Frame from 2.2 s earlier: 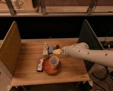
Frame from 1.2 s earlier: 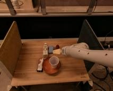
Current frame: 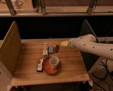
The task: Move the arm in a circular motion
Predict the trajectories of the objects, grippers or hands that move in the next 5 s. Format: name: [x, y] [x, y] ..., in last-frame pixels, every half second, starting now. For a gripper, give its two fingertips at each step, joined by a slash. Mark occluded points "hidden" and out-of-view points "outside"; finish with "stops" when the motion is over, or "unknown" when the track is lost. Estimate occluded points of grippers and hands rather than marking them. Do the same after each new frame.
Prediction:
robot's right gripper: [61, 44]/[73, 43] [61, 37]/[72, 35] [50, 39]/[60, 37] [44, 44]/[54, 42] [48, 50]/[59, 49] [62, 48]/[74, 48] [65, 40]/[78, 38] [51, 44]/[62, 41] [45, 53]/[56, 49] [54, 55]/[66, 52] [61, 46]/[73, 44]

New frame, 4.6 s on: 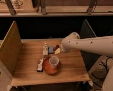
robot's right gripper: [56, 53]/[68, 51] [60, 45]/[72, 43] [48, 47]/[59, 44] [41, 54]/[52, 50] [52, 54]/[64, 51] [65, 46]/[78, 43] [56, 43]/[67, 40] [46, 52]/[57, 48] [52, 57]/[64, 54] [61, 48]/[73, 47] [50, 48]/[62, 45]

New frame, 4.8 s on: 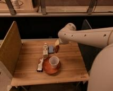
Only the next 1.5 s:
robot's right gripper: [56, 45]/[68, 43] [43, 52]/[54, 49] [43, 56]/[54, 51] [57, 53]/[71, 51]

